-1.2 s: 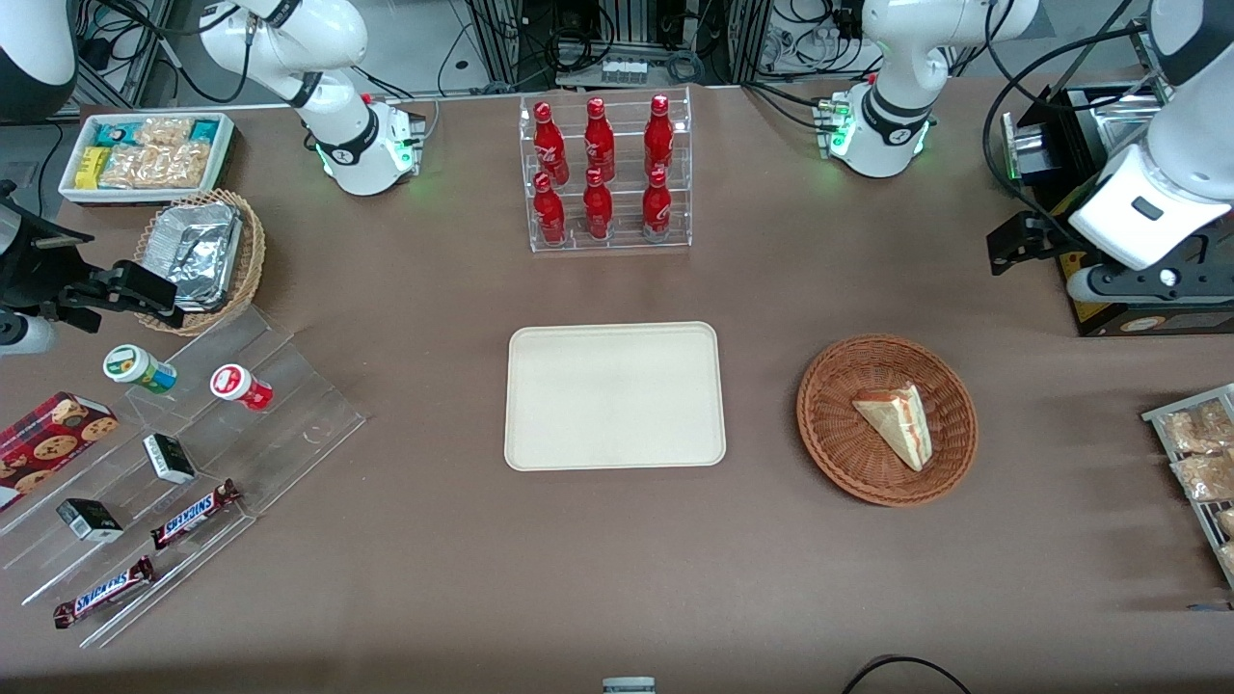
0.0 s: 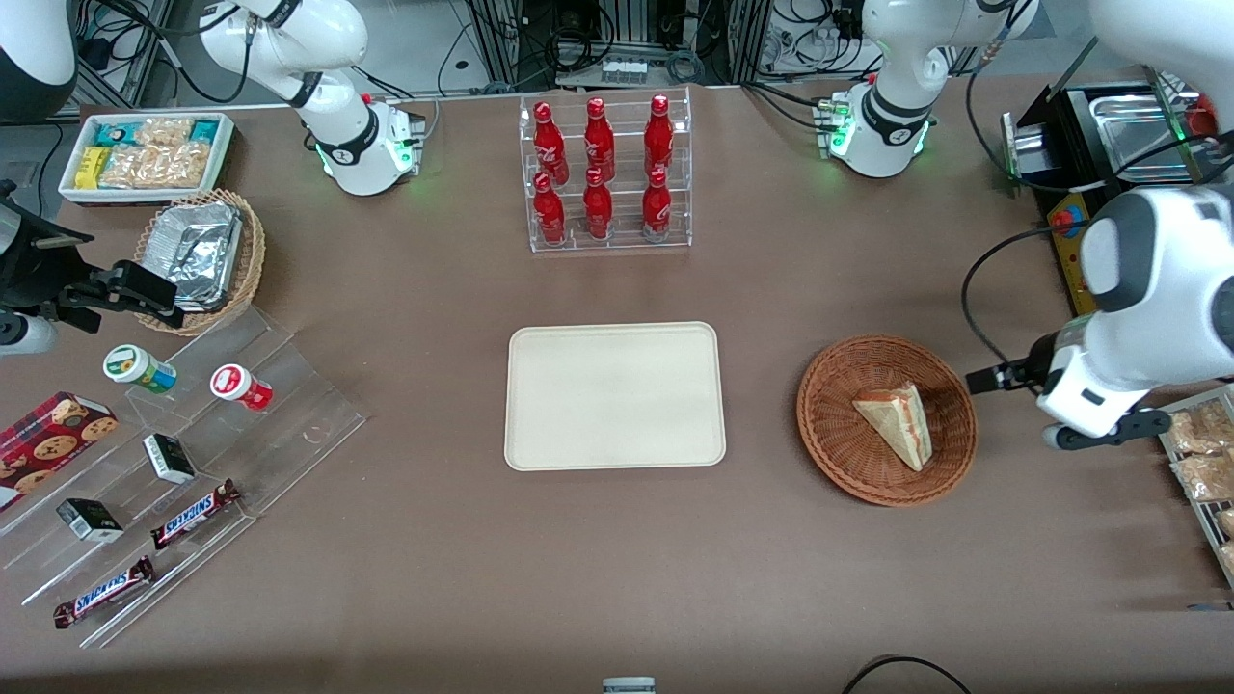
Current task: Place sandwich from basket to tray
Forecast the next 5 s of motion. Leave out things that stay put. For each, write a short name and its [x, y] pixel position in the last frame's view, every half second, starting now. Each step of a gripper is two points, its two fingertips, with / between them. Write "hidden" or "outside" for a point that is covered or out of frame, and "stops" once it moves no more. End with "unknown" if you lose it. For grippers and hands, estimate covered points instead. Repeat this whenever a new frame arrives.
triangular sandwich: [897, 422] [897, 422] [897, 422] [897, 422] [900, 407] [902, 395] hidden [669, 402] [648, 403] stops
gripper: [973, 385]/[1034, 372] [924, 425]/[964, 393] [889, 415]/[930, 384] [885, 422]/[920, 396] [896, 413]/[910, 403] [863, 356]/[872, 352] [724, 353]/[733, 351] [661, 377]/[670, 377] [645, 386]/[654, 386] [633, 383]/[657, 382] [623, 366]/[680, 356]

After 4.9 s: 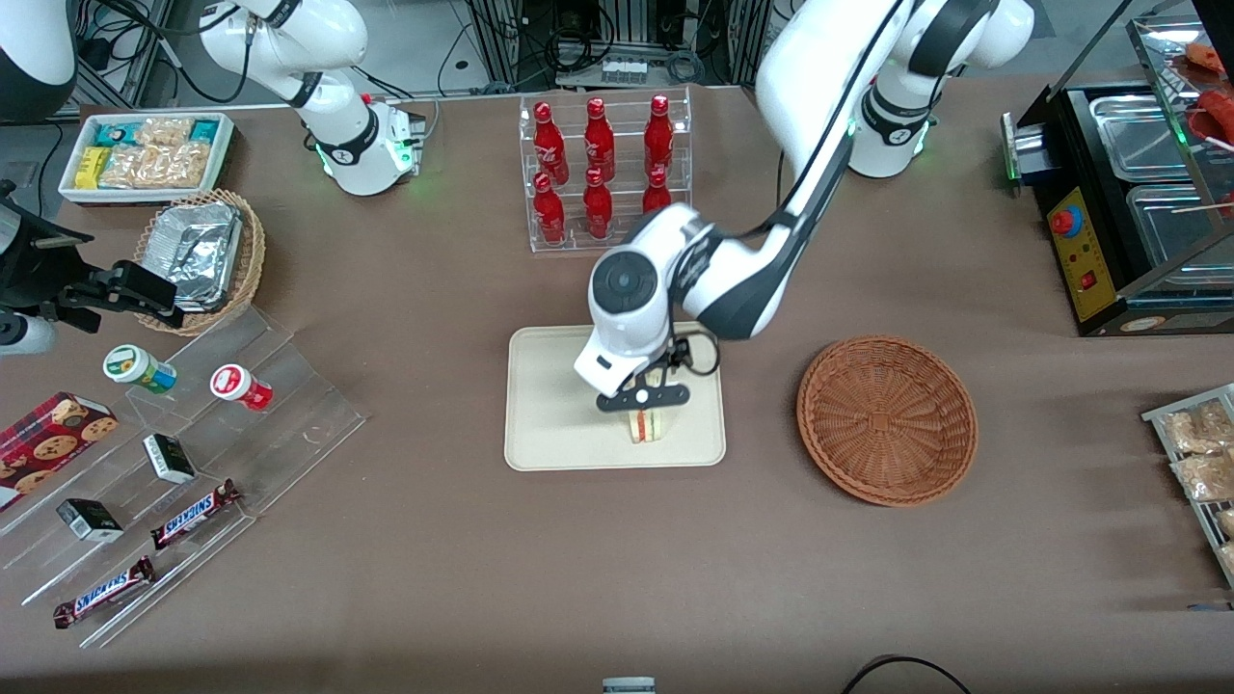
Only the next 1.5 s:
gripper: [618, 376]/[670, 370] [714, 325]/[780, 307] [873, 246]/[950, 234] [1031, 223]/[1114, 218]

